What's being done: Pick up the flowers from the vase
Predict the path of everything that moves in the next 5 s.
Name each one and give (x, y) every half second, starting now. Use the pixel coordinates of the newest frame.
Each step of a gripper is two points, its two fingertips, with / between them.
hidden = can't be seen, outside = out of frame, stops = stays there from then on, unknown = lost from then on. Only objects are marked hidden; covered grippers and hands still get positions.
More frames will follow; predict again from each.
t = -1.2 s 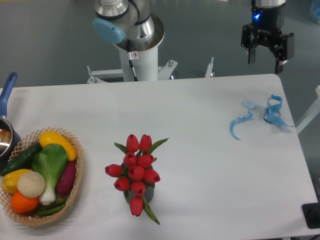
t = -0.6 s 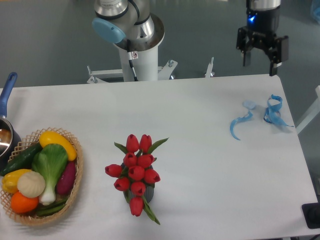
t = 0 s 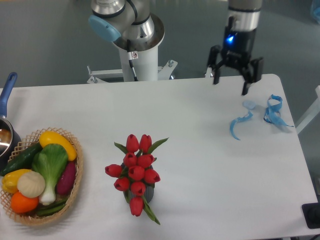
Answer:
red tulip bouquet: (136, 173) (136, 173) (136, 173) (136, 173) (136, 173) (136, 173) (135, 173) (134, 173) (133, 173) (134, 164) (136, 156)
gripper: (243, 92)/(217, 83) (205, 120)/(179, 106) (171, 141)/(148, 121) (159, 157)/(136, 135) (155, 172)/(133, 149) (157, 175)/(134, 152) (158, 178)/(135, 154) (150, 185)/(129, 160) (141, 181)/(129, 167) (142, 179)/(133, 169) (139, 165)/(128, 155)

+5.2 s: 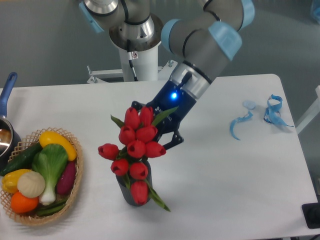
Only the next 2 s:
red tulip bouquet: (137, 152) (157, 140) (195, 130) (239, 127) (263, 125)
gripper: (138, 159)/(125, 148) (148, 151)/(133, 140) (200, 141)/(182, 131) (256, 138)/(238, 131) unknown

